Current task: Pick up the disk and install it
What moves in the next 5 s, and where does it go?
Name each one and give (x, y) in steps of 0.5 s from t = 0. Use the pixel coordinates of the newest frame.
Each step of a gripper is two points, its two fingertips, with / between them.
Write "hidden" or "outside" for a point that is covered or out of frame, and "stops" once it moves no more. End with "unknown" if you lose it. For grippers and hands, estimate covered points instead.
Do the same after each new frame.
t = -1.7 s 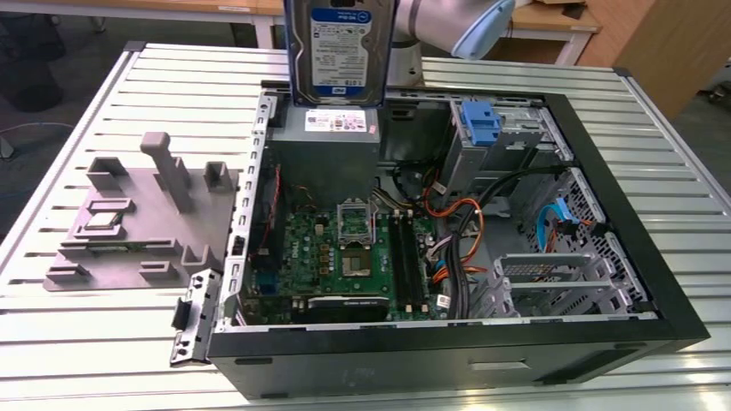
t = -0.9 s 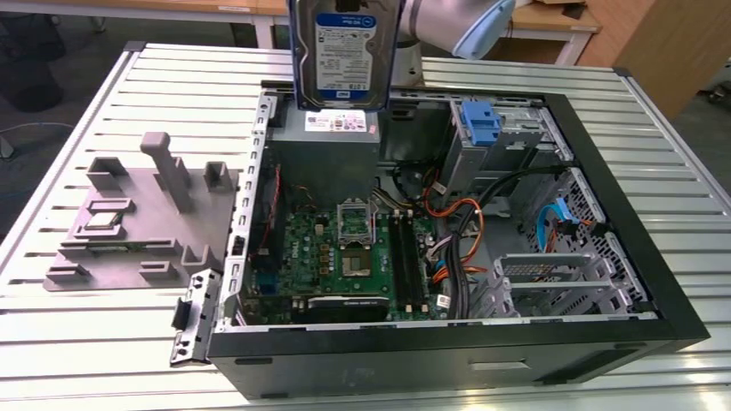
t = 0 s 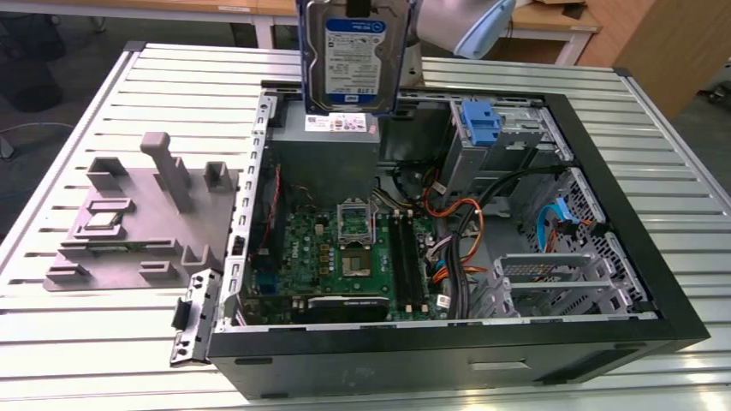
hard disk in blue caddy: (355, 49) (362, 53) (369, 56) (375, 60) (381, 63) (387, 67) (390, 70) (393, 74) (396, 76) (398, 81) (400, 87)
gripper: (355, 3)/(356, 15) (363, 5)/(365, 18) (370, 8)/(372, 22) (377, 13)/(379, 26) (383, 18)/(385, 32) (389, 23)/(391, 37) (392, 28)/(395, 42) (394, 30)/(397, 45) (396, 34)/(399, 49) (399, 39)/(402, 54) (401, 45)/(405, 61)

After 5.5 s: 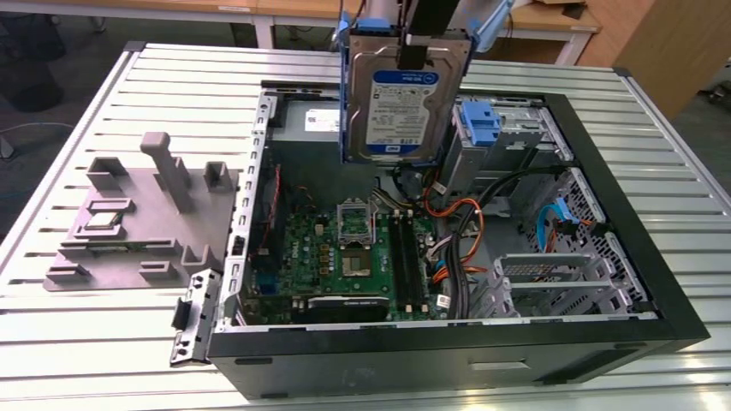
hard disk in blue caddy: (403, 94) (406, 100) (409, 107) (412, 114) (414, 117) (415, 119) (417, 121) (420, 125) (423, 132) (427, 139) (431, 147)
gripper: (404, 51)/(408, 68) (407, 58)/(411, 75) (410, 66)/(414, 84) (412, 72)/(416, 90) (412, 72)/(416, 90) (413, 73)/(418, 92) (416, 76)/(420, 95) (419, 81)/(424, 100) (423, 88)/(428, 107) (427, 94)/(432, 114) (430, 102)/(436, 122)

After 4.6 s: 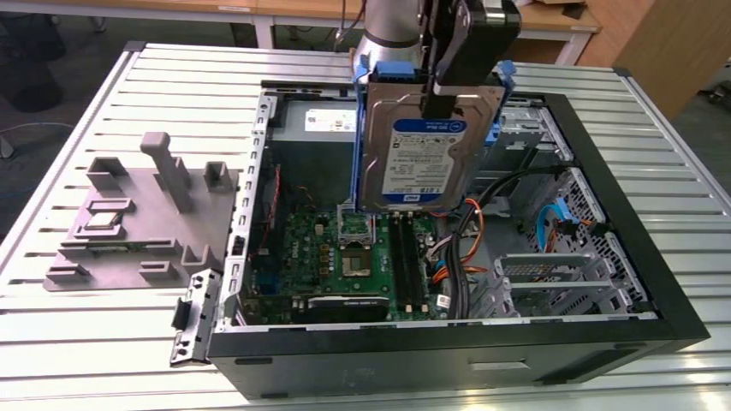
hard disk in blue caddy: (428, 140) (432, 148) (435, 156) (439, 160) (441, 161) (444, 162) (447, 163) (453, 163) (462, 163) (472, 163) (473, 162)
gripper: (427, 96)/(433, 116) (431, 103)/(436, 124) (434, 110)/(440, 131) (437, 116)/(443, 137) (437, 116)/(444, 137) (437, 116)/(444, 137) (443, 116)/(450, 137) (452, 117)/(460, 138) (462, 117)/(470, 138) (471, 117)/(480, 138) (473, 117)/(481, 138)

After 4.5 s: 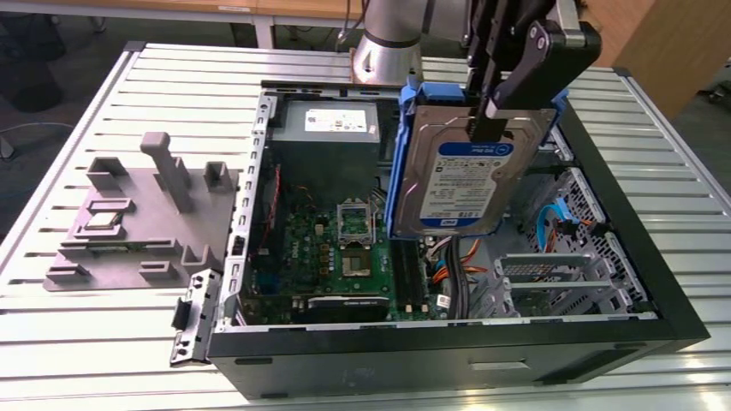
hard disk in blue caddy: (472, 163) (473, 162) (474, 161) (476, 159) (476, 159) (476, 159) (479, 159) (491, 159) (501, 159) (505, 161) (508, 163)
gripper: (471, 117)/(480, 138) (473, 117)/(481, 138) (474, 115)/(482, 136) (475, 112)/(484, 133) (475, 111)/(484, 132) (475, 111)/(484, 132) (477, 111)/(486, 132) (490, 111)/(500, 132) (501, 112)/(512, 132) (504, 113)/(515, 135) (506, 116)/(517, 138)

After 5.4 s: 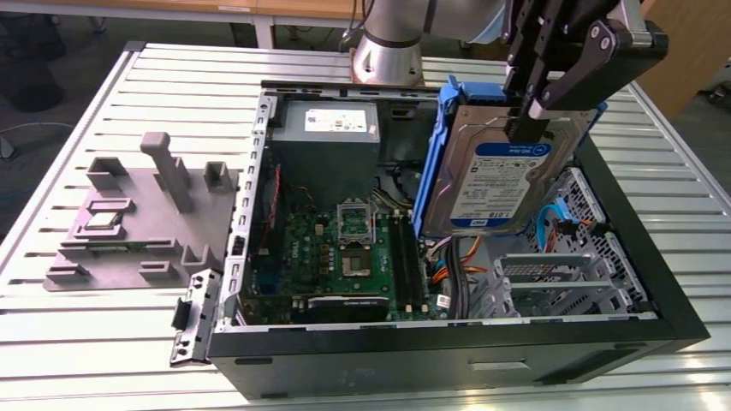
hard disk in blue caddy: (508, 163) (509, 163) (513, 163) (519, 163) (523, 163) (528, 163) (533, 163) (536, 164) (538, 165) stops
gripper: (507, 116)/(518, 138) (507, 116)/(518, 138) (511, 116)/(522, 138) (517, 117)/(528, 138) (524, 117)/(536, 138) (530, 117)/(542, 138) (535, 117)/(547, 138) (537, 117)/(550, 138) stops

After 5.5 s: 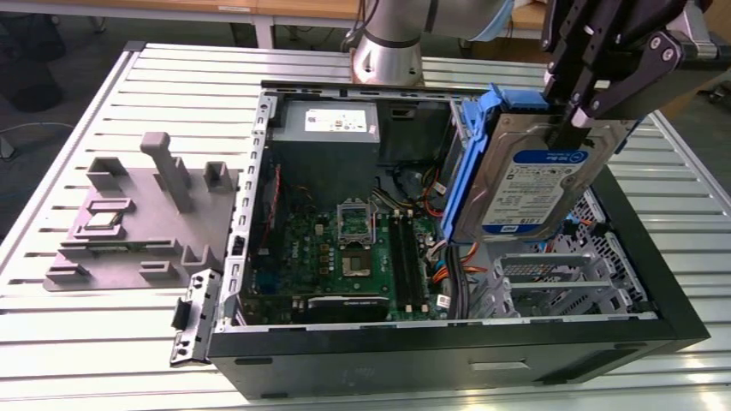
hard disk in blue caddy: (543, 169) (543, 169) (543, 170) (544, 170) (544, 170) (542, 169) (542, 168) (549, 172) (556, 176) (562, 181) (568, 185)
gripper: (543, 123)/(556, 145) (544, 124)/(557, 147) (544, 124)/(557, 146) (544, 124)/(557, 146) (544, 124)/(557, 146) (543, 122)/(556, 145) (543, 121)/(556, 143) (550, 125)/(563, 149) (559, 130)/(572, 154) (567, 135)/(581, 159) (573, 139)/(588, 164)

